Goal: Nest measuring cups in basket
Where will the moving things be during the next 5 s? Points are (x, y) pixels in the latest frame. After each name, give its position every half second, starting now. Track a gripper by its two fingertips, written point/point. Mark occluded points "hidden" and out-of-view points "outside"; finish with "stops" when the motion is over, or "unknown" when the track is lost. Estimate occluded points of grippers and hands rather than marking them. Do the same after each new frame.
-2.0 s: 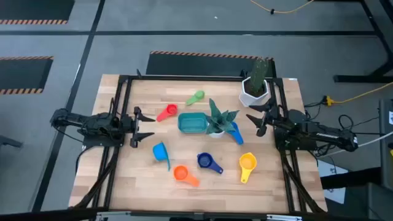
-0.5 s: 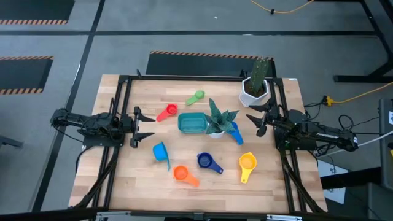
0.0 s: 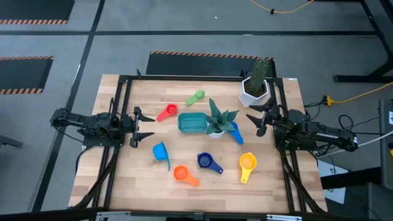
robot's left gripper: (156, 121)/(155, 133) (156, 121)/(155, 133) (151, 116)/(150, 128) (145, 102)/(145, 112) (159, 106)/(159, 111) (167, 154)/(172, 153) (162, 175)/(170, 173) (166, 170)/(174, 169) (167, 166)/(176, 165) (165, 162)/(173, 160) (165, 160)/(170, 159)

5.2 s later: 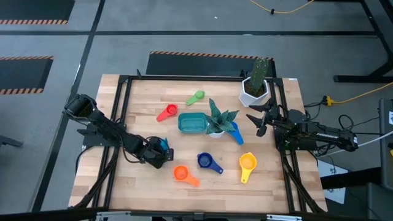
light blue measuring cup: (163, 149) (163, 149) (164, 148) (164, 147) (163, 146) (163, 145) (170, 151) (173, 153) stops
robot's left gripper: (165, 160)/(168, 159) (167, 159)/(167, 159) (168, 159)/(168, 159) (160, 151)/(160, 151) (164, 151)/(164, 151) (166, 154)/(166, 154) (174, 163)/(174, 163) stops

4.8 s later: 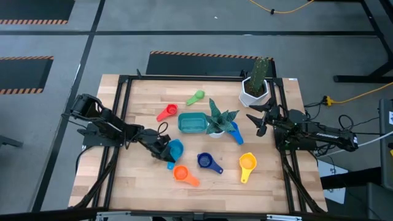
robot's left gripper: (173, 162)/(175, 162) (173, 162)/(175, 162) (172, 162)/(174, 161) (171, 163)/(174, 162) (170, 163)/(173, 162) (170, 163)/(174, 162) (168, 166)/(172, 165) (164, 171)/(169, 170) (159, 182)/(163, 182) (168, 189)/(169, 189) (184, 171)/(181, 176)
robot's right gripper: (247, 114)/(249, 106) (247, 114)/(249, 106) (247, 114)/(249, 106) (247, 114)/(249, 106) (247, 114)/(249, 106) (247, 114)/(249, 106) (247, 114)/(249, 106) (247, 114)/(249, 106) (247, 114)/(249, 106) (247, 113)/(249, 108) (260, 118)/(257, 111)

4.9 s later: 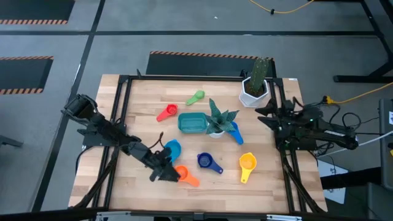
yellow measuring cup: (247, 166) (247, 166) (247, 166) (247, 166) (247, 166) (247, 166) (247, 166) (248, 166) (249, 168) (245, 170) (235, 171)
robot's left gripper: (181, 177)/(178, 181) (192, 143)/(192, 150) stops
robot's right gripper: (257, 117)/(255, 110) (268, 127)/(262, 121) (256, 143)/(254, 139) (256, 156)/(258, 151) (255, 154)/(259, 148) (253, 156)/(258, 149) (251, 158)/(255, 151) (252, 158)/(253, 156) (253, 158)/(253, 157) (248, 161)/(248, 161) (237, 161)/(237, 161)

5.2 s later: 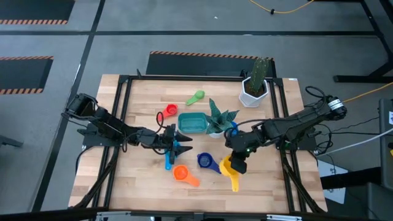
yellow measuring cup: (230, 171) (211, 153) (206, 139) (206, 139) (205, 138) (205, 141) (205, 149) (202, 152) (198, 150) (196, 148) (196, 148)
robot's left gripper: (193, 140)/(193, 147) (193, 138)/(193, 146) (194, 149)/(193, 155) (201, 151)/(201, 158) (202, 148)/(202, 154) (201, 154)/(201, 160) (199, 160)/(199, 165) (195, 160)/(197, 165) (195, 159)/(197, 163) (193, 161)/(195, 165) (193, 162)/(195, 164)
robot's right gripper: (230, 159)/(230, 159) (214, 141)/(214, 141) (209, 127)/(210, 127) (209, 127)/(209, 127) (208, 127)/(208, 127) (208, 130)/(208, 130) (208, 139)/(208, 139) (207, 142)/(207, 142) (203, 140)/(203, 140) stops

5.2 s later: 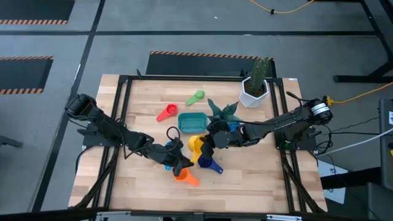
yellow measuring cup: (196, 147) (196, 147) (198, 147) (201, 146) (201, 147) (200, 146) (199, 146) (192, 150) (184, 155) (177, 157) (174, 151)
robot's left gripper: (194, 162)/(194, 163) (194, 163)/(194, 163) (194, 163)/(194, 164) (194, 163)/(194, 163) (194, 163)/(194, 163) (193, 164)/(193, 164) (194, 162)/(194, 162) (193, 161)/(193, 161) (184, 170)/(184, 170) (171, 172)/(171, 172) (170, 164)/(170, 164)
robot's right gripper: (201, 139)/(201, 139) (200, 140)/(202, 138) (203, 140)/(204, 138) (208, 141)/(209, 139) (208, 142)/(209, 140) (208, 143)/(209, 141) (208, 141)/(209, 140) (213, 141)/(214, 139) (211, 146)/(212, 144) (213, 156)/(214, 154) (214, 159)/(214, 157)

